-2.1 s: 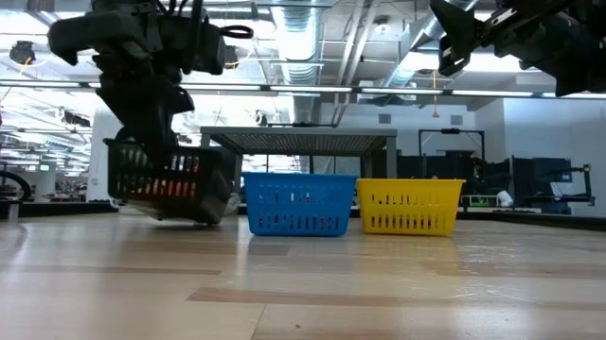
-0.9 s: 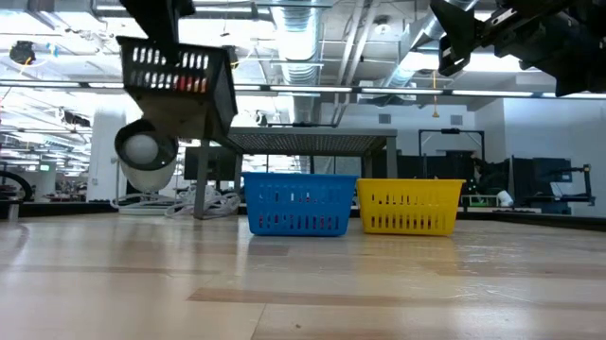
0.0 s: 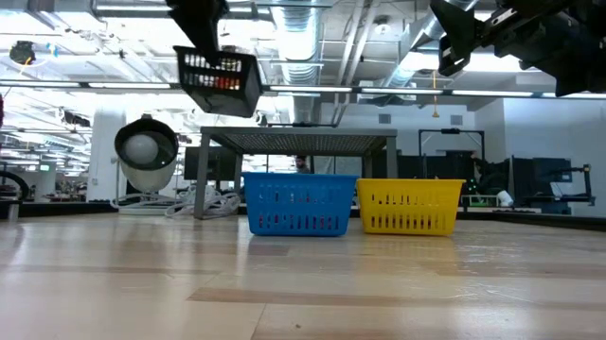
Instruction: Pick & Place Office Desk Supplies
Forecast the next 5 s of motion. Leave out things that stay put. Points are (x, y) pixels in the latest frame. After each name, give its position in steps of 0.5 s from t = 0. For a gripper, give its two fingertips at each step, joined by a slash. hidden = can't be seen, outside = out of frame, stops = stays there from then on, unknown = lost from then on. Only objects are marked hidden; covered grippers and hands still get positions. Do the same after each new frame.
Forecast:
black plastic basket: (220, 81) (230, 71) (241, 94) (241, 104) (241, 111) stops
robot's left gripper: (213, 65)/(213, 65) (229, 53)/(229, 53) (237, 77)/(237, 77) (239, 91)/(239, 91) (238, 105)/(238, 105) (236, 105)/(236, 105) (238, 105)/(236, 104) (238, 91)/(236, 90) (245, 63)/(240, 58) (274, 58)/(268, 50) (292, 114)/(291, 107)

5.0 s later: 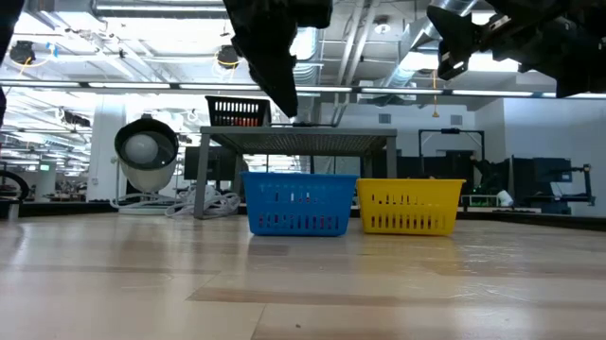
blue plastic basket: (299, 203) (299, 203) (299, 203) (299, 203) (299, 203) (299, 203) (296, 203) (280, 174) (267, 121) (276, 88) (289, 61)
robot's left gripper: (292, 114)/(291, 107) (311, 121)/(311, 112) (310, 152)/(312, 146) (307, 163)/(309, 157) (302, 171)/(303, 166) (294, 207)/(294, 207) (286, 203)/(286, 203) (267, 174)/(267, 174) (257, 92)/(257, 92) (253, 64)/(253, 64) (270, 32)/(270, 32)
robot's right gripper: outside/(427, 11) outside/(412, 17) outside/(412, 16) outside/(412, 18) outside/(412, 19) outside/(411, 21) stops

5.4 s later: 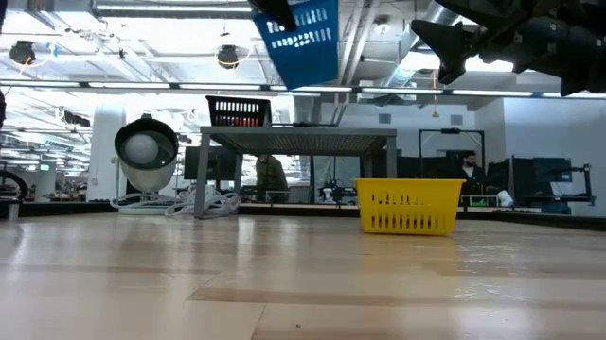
blue plastic basket: (300, 40) (302, 63) (304, 86) (306, 101) (305, 105) (302, 106) (301, 106) stops
robot's left gripper: (291, 31)/(291, 31) (305, 51)/(305, 51) (300, 73)/(300, 73) (302, 94)/(302, 94) (299, 95)/(299, 95) (296, 96)/(296, 96) (295, 97)/(295, 96) (295, 97)/(295, 97) (296, 97)/(296, 96) (296, 97)/(296, 96) (299, 89)/(299, 87)

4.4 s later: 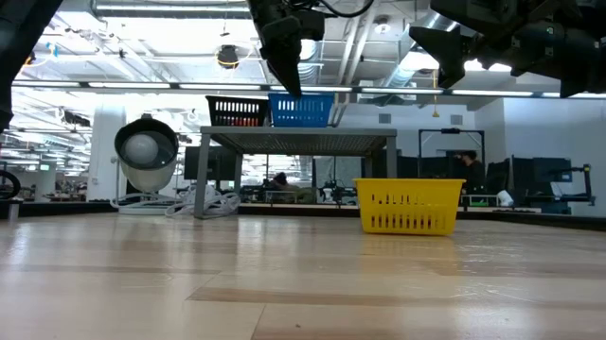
yellow plastic basket: (409, 206) (409, 206) (409, 206) (409, 206) (409, 206) (409, 206) (409, 206) (409, 201) (408, 194) (412, 164) (416, 126)
robot's left gripper: (296, 97)/(296, 96) (299, 93)/(300, 92) (288, 44)/(288, 42) outside outside outside stops
robot's right gripper: (428, 6)/(408, 32) (428, 6)/(408, 32) (427, 7)/(408, 33) (426, 2)/(404, 30) (391, 77)/(381, 95) (384, 173)/(381, 182) (413, 192)/(407, 197) (411, 195)/(409, 197) (415, 194)/(415, 195) (413, 137)/(413, 137) (423, 99)/(423, 99)

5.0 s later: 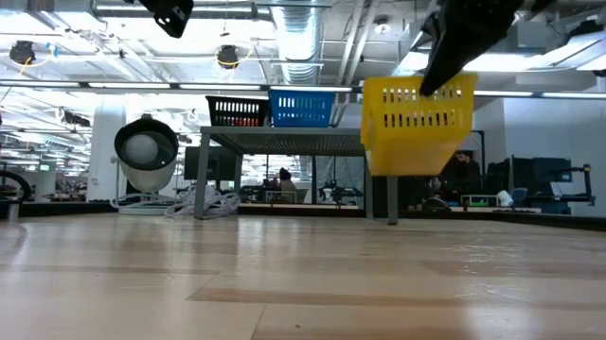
yellow plastic basket: (417, 124) (410, 82) (390, 95) (377, 103) (367, 105) (364, 108) (363, 112) stops
robot's right gripper: (422, 96)/(422, 96) (415, 63)/(415, 63) (397, 80)/(397, 80) (383, 89)/(383, 89) (371, 93)/(371, 93) (364, 94)/(364, 94) (363, 102)/(363, 102) (366, 113)/(365, 112) (360, 100)/(359, 100) (359, 89)/(356, 88) (371, 37)/(366, 41)

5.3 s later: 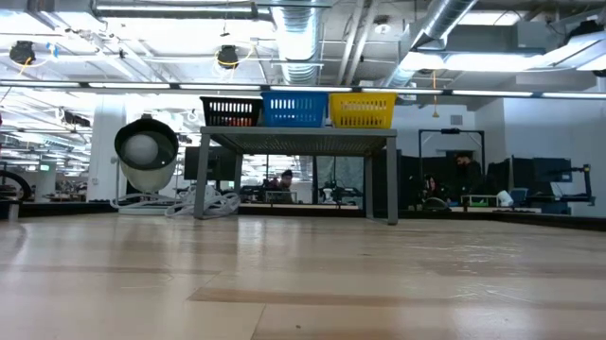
robot's left gripper: outside outside outside outside (126, 4)/(126, 4) (131, 22)/(131, 22) (139, 32)/(139, 32) (142, 43)/(142, 43) (145, 65)/(145, 65) (148, 71)/(148, 71) (149, 71)/(148, 71)
robot's right gripper: outside outside outside outside outside (513, 13)/(513, 13) (509, 30)/(509, 30) (506, 42)/(506, 42) (503, 67)/(503, 67) stops

